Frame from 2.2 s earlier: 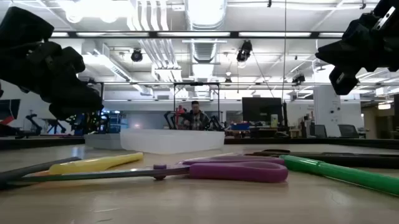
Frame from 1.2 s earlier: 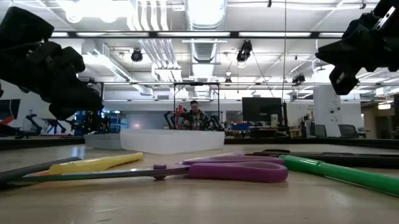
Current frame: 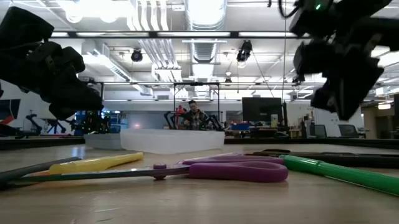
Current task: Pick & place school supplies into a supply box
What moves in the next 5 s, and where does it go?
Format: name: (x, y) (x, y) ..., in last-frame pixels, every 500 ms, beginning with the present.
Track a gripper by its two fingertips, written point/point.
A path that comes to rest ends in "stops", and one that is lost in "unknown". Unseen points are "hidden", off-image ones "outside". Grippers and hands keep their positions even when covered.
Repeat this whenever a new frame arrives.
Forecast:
black pen with clip: (293, 153) (293, 153) (298, 153) (313, 153) (277, 129) (206, 103) (173, 126) hidden hidden hidden hidden
robot's left gripper: (97, 115)/(97, 110) (97, 115)/(97, 110) (97, 115)/(97, 110) (97, 115)/(97, 110) (97, 115)/(97, 110) (98, 115)/(97, 110) (103, 104)/(103, 97) (96, 98)/(97, 87) (94, 89)/(99, 85) (65, 123)/(93, 120) (48, 162)/(77, 161)
robot's right gripper: (346, 124)/(345, 126) (315, 142)/(310, 148) (308, 160)/(307, 159) (320, 167)/(321, 165) (258, 121)/(258, 121) (196, 106)/(197, 107) (171, 123)/(178, 128) (211, 93)/(225, 95) (273, 104)/(283, 103) (291, 103)/(300, 103) (289, 109)/(298, 108)

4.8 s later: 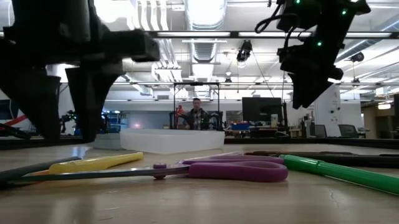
dark gray pen: (34, 170) (32, 170) (85, 154) (137, 138) (179, 128) (181, 141) (182, 149) stops
dark brown pen: (300, 155) (300, 155) (300, 155) (300, 155) (300, 155) (300, 155) (281, 144) (232, 115) (193, 108) (177, 121) hidden
robot's left gripper: (56, 138)/(87, 136) (54, 176)/(64, 175) (129, 99)/(130, 99) (184, 94)/(184, 94) (174, 108)/(182, 104) (150, 71)/(158, 63) (109, 88)/(115, 81) (94, 92)/(100, 85) (97, 84)/(104, 72) (101, 82)/(112, 66) (107, 118)/(127, 112)
robot's right gripper: (294, 110)/(303, 109) (287, 108)/(297, 108) (289, 96)/(297, 97) (294, 90)/(303, 94) (297, 100)/(301, 105) (321, 124)/(311, 126) (303, 169)/(300, 166) (230, 110)/(230, 110) (193, 123)/(192, 121) (185, 122)/(181, 118) (224, 82)/(224, 81)

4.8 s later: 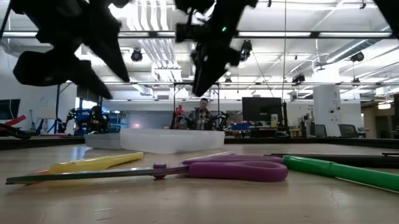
orange pencil: (72, 168) (67, 168) (62, 168) (57, 168) (57, 168) (58, 166) (85, 155) (130, 139) (174, 124) hidden hidden
yellow highlighter: (96, 164) (96, 164) (96, 164) (96, 164) (134, 161) (170, 160) (178, 159) stops
robot's left gripper: (111, 97)/(127, 84) (126, 134)/(146, 128) (116, 156)/(134, 153) (103, 141)/(115, 138) (91, 150)/(113, 144) (68, 171)/(74, 171) (143, 107)/(143, 106) (185, 97)/(185, 97) (174, 118)/(175, 118) (178, 113)/(178, 113) (196, 105)/(196, 105)
robot's right gripper: (199, 95)/(197, 93) (265, 83)/(265, 82) (282, 90)/(282, 89) (275, 88)/(277, 87) (274, 91)/(276, 91) (274, 93)/(277, 92) (274, 79)/(278, 79) (293, 80)/(296, 80) (294, 82)/(300, 83) stops

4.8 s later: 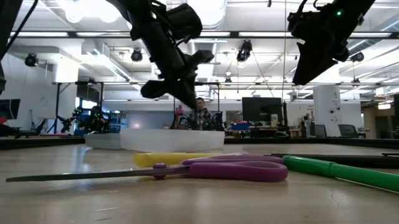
robot's left gripper: (196, 104)/(196, 104) (194, 117)/(194, 117) (196, 121)/(196, 121) (199, 123)/(209, 120) (203, 127)/(212, 124) (182, 127)/(191, 125) (178, 121)/(187, 119) (156, 106)/(165, 102) (97, 104)/(105, 96) (63, 107)/(68, 98) (83, 90)/(89, 78)
robot's right gripper: (295, 84)/(301, 85) (294, 85)/(300, 86) (291, 84)/(297, 85) (288, 82)/(294, 84) (291, 87)/(297, 88) (295, 93)/(301, 94) (294, 92)/(297, 95) (269, 86)/(262, 93) (264, 104)/(251, 111) (252, 145)/(239, 144) (242, 159)/(231, 154)

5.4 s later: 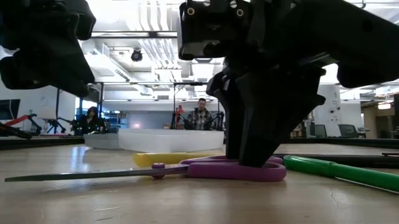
purple-handled scissors: (167, 170) (184, 165) (202, 92) (182, 99) (171, 119) (178, 144) stops
translucent lilac pen: (212, 160) (212, 160) (212, 160) (212, 161) (212, 161) (212, 161) (212, 161) (212, 161) (212, 161) (205, 143) (189, 99)
yellow highlighter: (178, 159) (175, 159) (170, 159) (165, 159) (163, 159) stops
green marker: (347, 173) (352, 174) (353, 174) stops
robot's left gripper: (86, 88)/(92, 76) (87, 89)/(92, 77) (98, 64)/(103, 52) (95, 36)/(99, 24) (84, 35)/(87, 24) (75, 33)/(77, 21) (73, 45)/(75, 34) (70, 57)/(72, 44) (71, 50)/(74, 36) stops
robot's right gripper: (243, 188)/(233, 180) (244, 172)/(241, 170) (216, 72)/(219, 75) (160, 81)/(162, 84) (158, 118)/(161, 121) (156, 120)/(168, 129) (184, 93)/(201, 99) (256, 111)/(240, 110) (236, 158)/(221, 151) (232, 172)/(231, 172) (193, 96)/(194, 97)

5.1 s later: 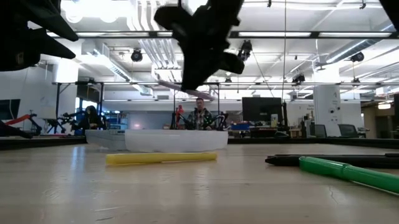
translucent lilac pen: (186, 90) (175, 120) hidden hidden hidden hidden hidden hidden hidden hidden hidden
robot's left gripper: (72, 50)/(75, 35) (71, 49)/(74, 35) (70, 51)/(73, 37) (70, 51)/(73, 37) (71, 53)/(74, 39) (70, 60)/(74, 46) (70, 58)/(74, 44) (67, 56)/(70, 41) (59, 40)/(61, 22) (59, 39)/(61, 20) (53, 36)/(54, 16)
robot's right gripper: (185, 94)/(186, 94) (176, 119)/(179, 120) (182, 118)/(198, 122) (185, 123)/(198, 127) (177, 138)/(188, 141) (173, 127)/(178, 129) (184, 98)/(187, 99) (183, 135)/(177, 133) (165, 156)/(165, 151) (168, 164)/(168, 161) (179, 157)/(179, 157)

